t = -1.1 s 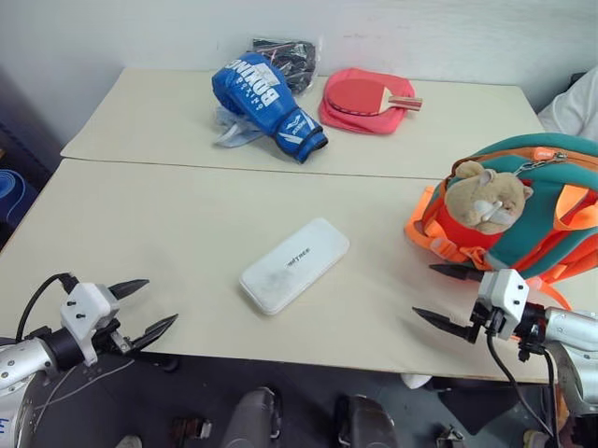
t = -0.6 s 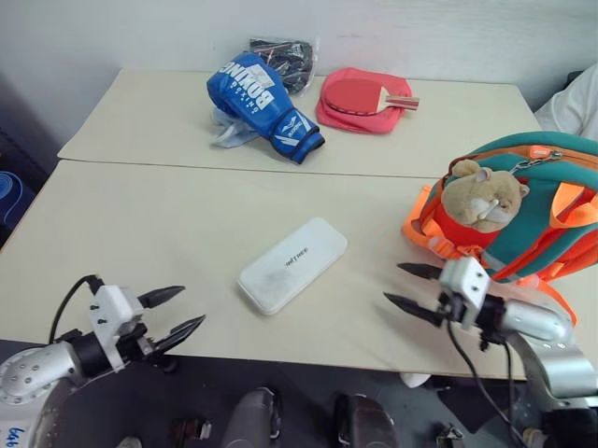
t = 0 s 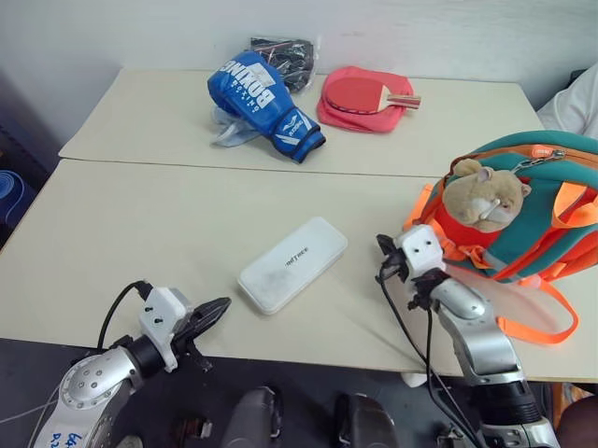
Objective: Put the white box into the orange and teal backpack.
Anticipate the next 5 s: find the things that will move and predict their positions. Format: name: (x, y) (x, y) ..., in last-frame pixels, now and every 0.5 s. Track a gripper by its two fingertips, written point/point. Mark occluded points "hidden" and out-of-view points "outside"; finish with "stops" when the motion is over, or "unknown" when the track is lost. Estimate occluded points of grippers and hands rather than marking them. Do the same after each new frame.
white box: (293, 265) (282, 266) (280, 266) (278, 263) (280, 269) (287, 274) (284, 273) (283, 271) (288, 266) (292, 241) (272, 239)
orange and teal backpack: (525, 208) (513, 198) (510, 197) (507, 196) (511, 198) (516, 201) (516, 201) (516, 201) (516, 201) (516, 201) (499, 195)
beige plush keychain: (485, 198) (467, 192) (463, 190) (460, 190) (463, 192) (470, 193) (470, 193) (470, 193) (470, 193) (470, 193) (446, 180)
left gripper: (229, 298)/(231, 301) (234, 298)/(237, 301) (232, 296)/(235, 299) (225, 286)/(227, 288) (207, 273)/(214, 279) (193, 263)/(207, 272) (231, 263)/(237, 261) (255, 267)/(262, 263) (263, 272)/(271, 269) (263, 254)/(270, 256) (247, 250)/(254, 253)
right gripper: (380, 234)/(377, 237) (364, 231)/(360, 233) (337, 226)/(334, 228) (335, 240)/(333, 243) (351, 266)/(350, 268) (374, 284)/(372, 287) (356, 277)/(354, 281) (355, 276)/(350, 287) (413, 283)/(395, 308) (577, 278)/(527, 296) (456, 221)/(431, 229)

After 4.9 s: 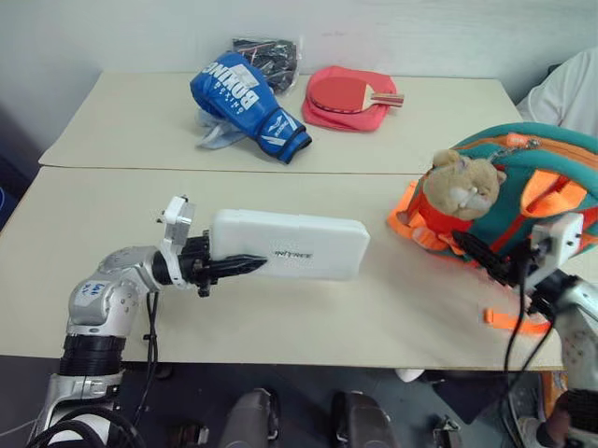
white box: (289, 245) (205, 215) (173, 170) (240, 170) (305, 189) hidden hidden hidden hidden hidden hidden
orange and teal backpack: (509, 195) (458, 193) (376, 209) (383, 207) (391, 210) (391, 213) (384, 209) (381, 208) (377, 207) (363, 201) (362, 200)
beige plush keychain: (462, 186) (381, 158) (324, 227) (326, 221) (326, 223) (317, 223) (316, 221) (305, 208) (295, 194) (248, 144) (249, 233)
left gripper: (261, 257)/(268, 259) (193, 224)/(199, 226) (160, 192)/(165, 194) (222, 194)/(229, 198) (297, 202)/(303, 207) (340, 191)/(342, 206) (252, 168)/(251, 216) (263, 168)/(267, 206) (273, 168)/(284, 196) (238, 119)/(249, 140) (250, 219)/(256, 231)
right gripper: (478, 224)/(452, 232) (364, 210)/(346, 217) (366, 259)/(358, 269) (363, 257)/(354, 266) (361, 262)/(353, 271) (354, 264)/(345, 272) (357, 257)/(349, 265) (353, 254)/(346, 262) (348, 251)/(342, 259) (346, 247)/(340, 255) (348, 245)/(342, 252)

